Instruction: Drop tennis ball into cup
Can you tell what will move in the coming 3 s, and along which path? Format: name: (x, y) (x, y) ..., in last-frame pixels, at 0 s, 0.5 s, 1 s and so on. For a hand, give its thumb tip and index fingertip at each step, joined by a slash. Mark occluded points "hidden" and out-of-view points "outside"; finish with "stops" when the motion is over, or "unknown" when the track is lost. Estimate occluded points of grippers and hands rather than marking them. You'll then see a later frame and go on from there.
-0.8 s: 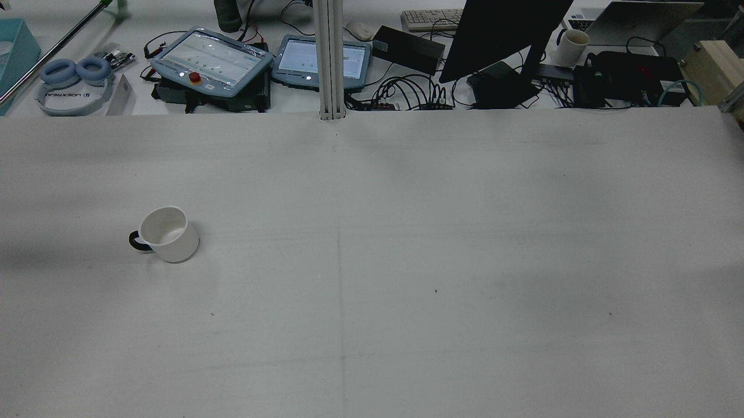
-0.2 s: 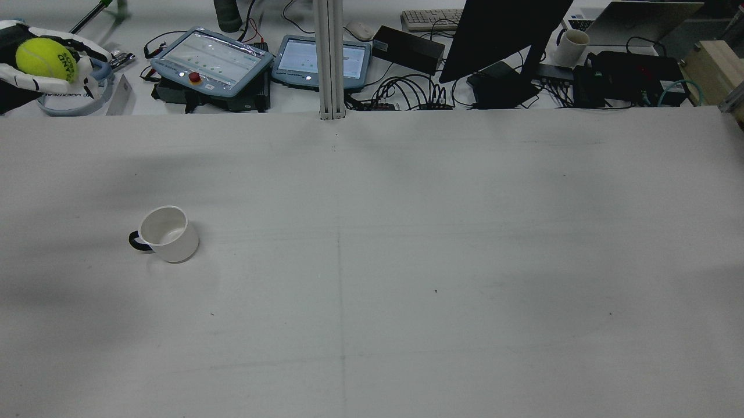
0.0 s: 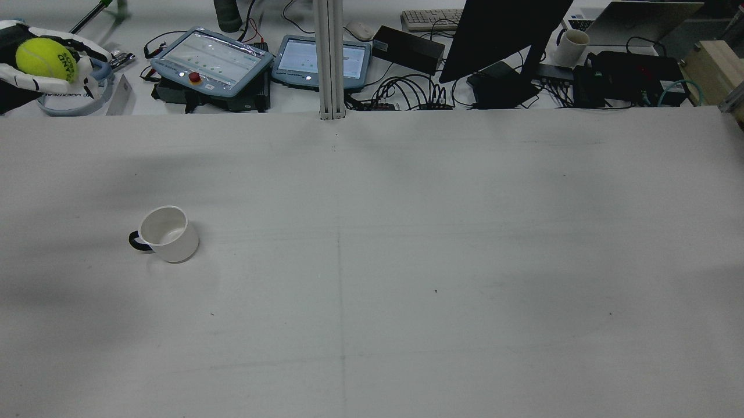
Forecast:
yellow tennis ball: (46, 63) (92, 120) (133, 175) (155, 215) (169, 231) stops
black and white robot hand: (70, 87)/(113, 57) (112, 142)/(157, 107) (144, 186)/(188, 143) (143, 194)/(181, 136) (138, 179)/(171, 116) (128, 152)/(157, 84) outside

